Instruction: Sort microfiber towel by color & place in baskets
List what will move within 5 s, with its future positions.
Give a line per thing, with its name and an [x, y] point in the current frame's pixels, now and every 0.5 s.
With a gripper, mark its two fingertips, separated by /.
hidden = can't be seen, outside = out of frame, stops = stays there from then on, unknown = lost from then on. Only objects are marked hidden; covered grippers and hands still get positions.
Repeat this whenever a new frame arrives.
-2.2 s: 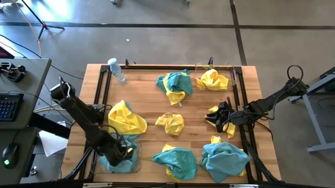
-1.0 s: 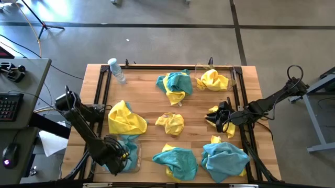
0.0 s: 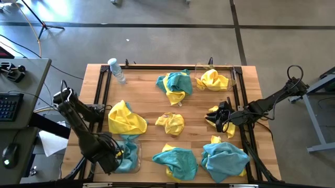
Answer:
small yellow towel: [171, 123] [171, 123] [171, 123] [171, 123] [171, 123] [171, 123] [171, 123] [190, 97] [214, 75] [218, 74] [215, 79]
robot's left gripper: [103, 151]/[109, 152] [127, 135]/[131, 139] [144, 117]/[145, 123] [142, 112]/[143, 117] [137, 102]/[139, 107] [136, 99]/[137, 104] [136, 100]/[137, 105] [137, 100]/[138, 105] [136, 97]/[138, 102] [137, 92]/[139, 96] [136, 91]/[139, 95]
robot's right gripper: [206, 118]/[207, 115] [205, 117]/[206, 114] [203, 114]/[204, 111] [195, 109]/[197, 107] [180, 114]/[182, 111] [175, 125]/[177, 121] [177, 123]/[177, 122] [195, 93]/[195, 93] [226, 64]/[226, 64] [216, 69]/[216, 69] [213, 77]/[213, 77]

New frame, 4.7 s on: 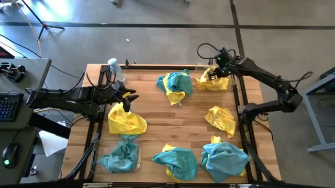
large yellow towel: [126, 120] [126, 120] [126, 120] [126, 120] [126, 120] [126, 120] [126, 120] [126, 120] [126, 120] [126, 120] [128, 102]
robot's left gripper: [136, 92]/[139, 96] [136, 90]/[138, 93] [135, 90]/[138, 93] [135, 90]/[138, 93] [133, 93]/[136, 97] [122, 104]/[126, 107] [116, 109]/[119, 112] [116, 109]/[120, 112] [118, 112]/[121, 115] [121, 111]/[121, 111] [125, 95]/[125, 95]
robot's right gripper: [216, 73]/[216, 73] [212, 81]/[212, 80] [209, 80]/[213, 79] [215, 72]/[219, 72] [212, 83]/[217, 83] [210, 100]/[213, 99] [208, 113]/[211, 112] [204, 122]/[206, 120] [203, 121]/[204, 121] [202, 120]/[203, 120] [203, 123]/[203, 123]

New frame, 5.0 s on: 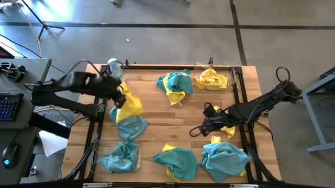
large yellow towel: [128, 102] [142, 97] [162, 98] [181, 99] [181, 100] [189, 93] [201, 81] [215, 73] [224, 69] [217, 75] [215, 76]
robot's left gripper: [125, 95]/[125, 95] [143, 87]/[143, 87] [170, 90]/[170, 90] [184, 86]/[184, 86] [183, 85]/[184, 85] [169, 84]/[172, 87] [156, 81]/[158, 84] [142, 81]/[143, 84] [137, 80]/[139, 82] stops
robot's right gripper: [203, 123]/[203, 123] [201, 109]/[201, 109] [194, 101]/[195, 94] [184, 109]/[184, 97] [184, 104]/[184, 104] [191, 95]/[191, 95] [207, 71]/[207, 71] [226, 65]/[226, 65] [226, 66]/[226, 66] [221, 76]/[221, 76] [217, 80]/[218, 79]

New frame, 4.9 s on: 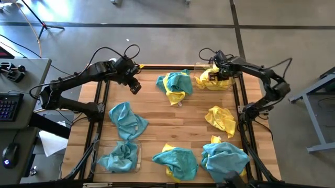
robot's left gripper: [137, 81]/[139, 84] [137, 81]/[139, 84] [137, 81]/[139, 84] [138, 81]/[140, 83] [138, 82]/[140, 84] [138, 82]/[140, 84] [137, 81]/[139, 83] [143, 87]/[146, 89] [159, 105]/[160, 106] [171, 119]/[172, 121] [182, 130]/[183, 133]
robot's right gripper: [219, 79]/[219, 79] [214, 78]/[218, 78] [217, 75]/[221, 75] [216, 70]/[219, 70] [220, 77]/[220, 77] [220, 80]/[220, 80] [222, 72]/[225, 71] [222, 75]/[225, 74] [226, 88]/[226, 88] [228, 97]/[229, 97] [228, 98]/[228, 98]

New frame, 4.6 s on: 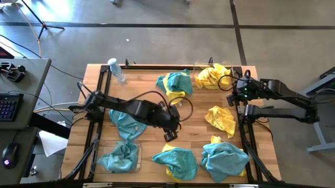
teal towel: [177, 162] [177, 162] [177, 162] [177, 162] [178, 156] [164, 152] [143, 154] [124, 156] [120, 157] stops
robot's left gripper: [173, 121]/[174, 123] [183, 132]/[184, 136] [186, 148]/[185, 153] [182, 150]/[182, 155] [185, 153]/[185, 153] [165, 150]/[165, 150] [132, 151]/[132, 151] [112, 149]/[112, 149] [102, 148]/[102, 148] [121, 155]/[121, 155] [121, 156]/[121, 156]
robot's right gripper: [228, 97]/[228, 97] [228, 99]/[228, 99] [229, 99]/[229, 99] [229, 98]/[229, 98] [228, 97]/[228, 97] [224, 98]/[224, 98] [217, 102]/[217, 102] [211, 98]/[211, 98] [208, 99]/[208, 99] stops

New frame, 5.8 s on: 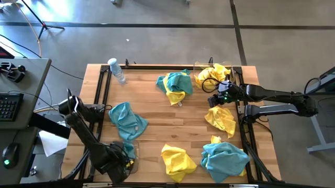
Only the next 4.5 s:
crumpled yellow towel: [221, 120] [221, 120] [221, 120] [221, 120] [221, 120] [221, 120] [221, 120] [220, 119] [217, 119] [213, 114]
robot's left gripper: [118, 160]/[122, 161] [108, 150]/[112, 151] [119, 157]/[123, 158] [116, 157]/[120, 158] [114, 148]/[117, 150] [126, 133]/[129, 137] [134, 130]/[136, 134] [134, 134]/[135, 138] [137, 126]/[139, 130] [138, 108]/[140, 111]
robot's right gripper: [208, 101]/[208, 101] [208, 101]/[208, 101] [208, 101]/[208, 101] [208, 101]/[208, 101] [207, 102]/[207, 102] [201, 111]/[201, 111] [209, 126]/[209, 126] [223, 127]/[225, 127] [219, 124]/[224, 123] [213, 117]/[214, 116]

